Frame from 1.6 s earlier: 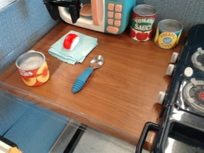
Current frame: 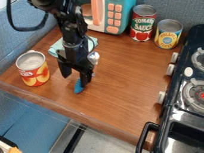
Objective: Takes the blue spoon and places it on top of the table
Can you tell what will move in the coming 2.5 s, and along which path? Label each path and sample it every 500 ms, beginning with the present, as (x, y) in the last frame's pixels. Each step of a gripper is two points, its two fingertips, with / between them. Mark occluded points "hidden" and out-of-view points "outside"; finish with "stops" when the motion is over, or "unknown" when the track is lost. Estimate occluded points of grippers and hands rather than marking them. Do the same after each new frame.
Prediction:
blue-handled spoon: (87, 72) (85, 73) (89, 70) (105, 60) (128, 57) (133, 60)
black robot gripper: (65, 78)/(84, 87) (70, 81)/(84, 87) (77, 79)/(86, 83) (93, 70)/(102, 74) (116, 66)/(126, 71) (118, 68)/(131, 73)

